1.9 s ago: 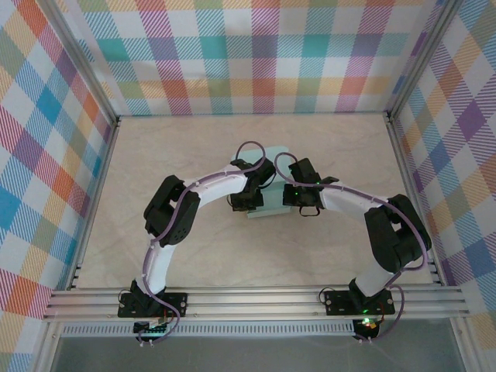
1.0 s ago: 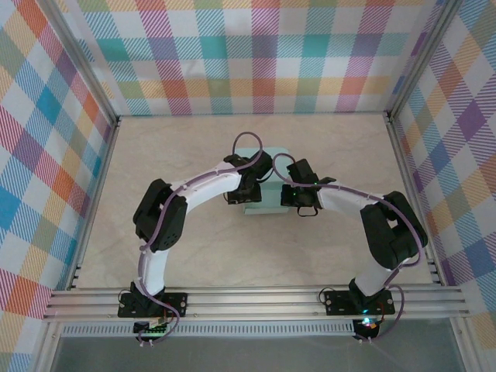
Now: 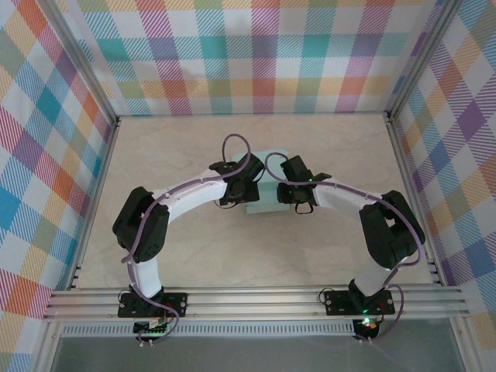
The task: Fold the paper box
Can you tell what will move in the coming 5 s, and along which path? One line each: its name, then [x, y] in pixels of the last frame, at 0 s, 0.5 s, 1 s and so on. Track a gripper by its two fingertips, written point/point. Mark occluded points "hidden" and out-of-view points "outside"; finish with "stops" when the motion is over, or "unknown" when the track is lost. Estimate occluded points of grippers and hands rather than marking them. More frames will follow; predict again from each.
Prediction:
robot's left gripper: [229, 197]/[250, 194] [229, 199]/[244, 195] [234, 203]/[243, 200] [241, 200]/[244, 198] [245, 197]/[246, 197] stops

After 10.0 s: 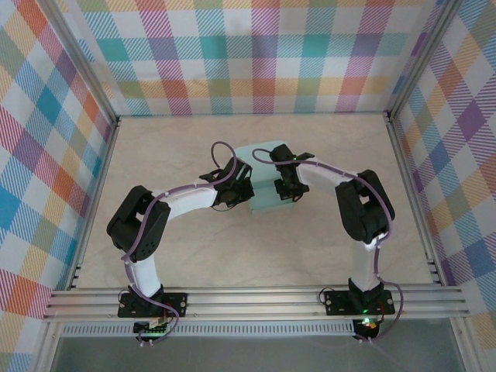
robot's left gripper: [247, 195]/[247, 195] [246, 194]/[246, 194] [246, 194]/[246, 194] [245, 194]/[245, 194] [246, 194]/[246, 194] [235, 199]/[247, 196] [218, 189]/[244, 181] [202, 188]/[226, 177] [197, 183]/[221, 173] [215, 149]/[239, 147] [218, 152]/[242, 150]
robot's right gripper: [287, 195]/[290, 194] [287, 194]/[288, 193] [284, 192]/[293, 189] [277, 190]/[287, 188] [284, 186]/[285, 185] [283, 189]/[291, 187] [285, 173]/[302, 174] [278, 191]/[291, 193] [269, 198]/[284, 198] [291, 170]/[305, 177] [289, 175]/[293, 179]

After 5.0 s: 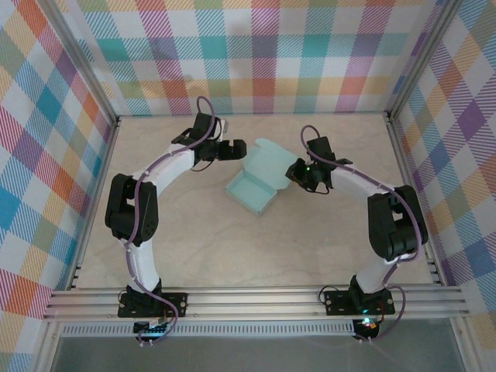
robot's left gripper: [218, 152]/[242, 150] [222, 153]/[239, 151] [225, 154]/[232, 153] [229, 157]/[235, 156] [232, 161]/[233, 161] [239, 162]/[239, 162] [243, 166]/[243, 166] [246, 168]/[246, 168] stops
robot's right gripper: [289, 175]/[293, 179] [288, 164]/[288, 164] [285, 161]/[285, 161] [284, 161]/[284, 161] [284, 160]/[284, 160] [286, 164]/[286, 164] [287, 166]/[287, 166] [284, 163]/[299, 162] [293, 148]/[308, 144] [295, 162]/[305, 159] [296, 169]/[301, 167]

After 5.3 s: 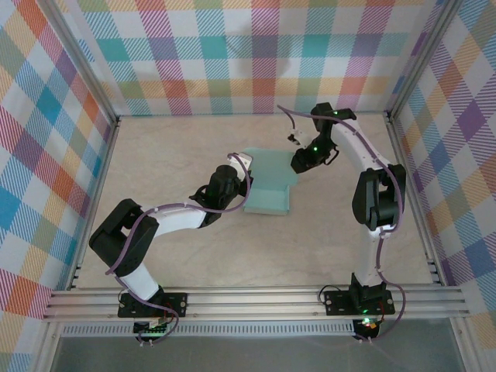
robot's left gripper: [247, 168]/[247, 168] [247, 168]/[247, 168] [247, 168]/[247, 168] [241, 168]/[256, 176] [228, 145]/[242, 156] [241, 159]/[246, 164] [247, 162]/[250, 166] [248, 169]/[249, 169] [251, 168]/[251, 168] [251, 157]/[251, 157] [250, 162]/[251, 162]

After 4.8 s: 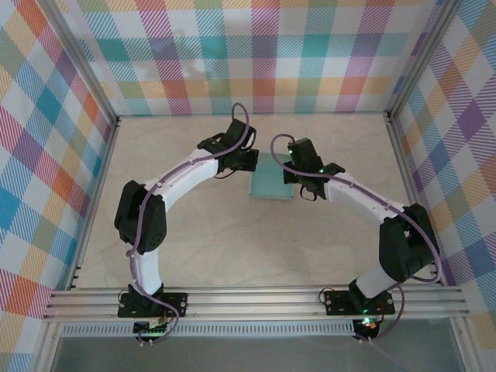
mint green paper box: [273, 176] [273, 182] [274, 187] [275, 188] [275, 188] [277, 188] [276, 189] stops
robot's left gripper: [250, 161]/[251, 161] [252, 169]/[253, 169] [253, 175]/[253, 175] [255, 177]/[255, 177] [254, 177]/[254, 177] [253, 177]/[257, 178] [248, 182]/[263, 186] [236, 194]/[261, 204] [236, 180]/[252, 178] [245, 195]/[254, 194] [247, 194]/[254, 193]
robot's right gripper: [292, 168]/[293, 168] [293, 173]/[293, 173] [293, 180]/[293, 180] [289, 180]/[302, 180] [293, 160]/[315, 160] [284, 163]/[305, 163] [285, 169]/[305, 171] [284, 176]/[304, 177] [284, 186]/[304, 187] [285, 193]/[305, 193] [285, 195]/[303, 194]

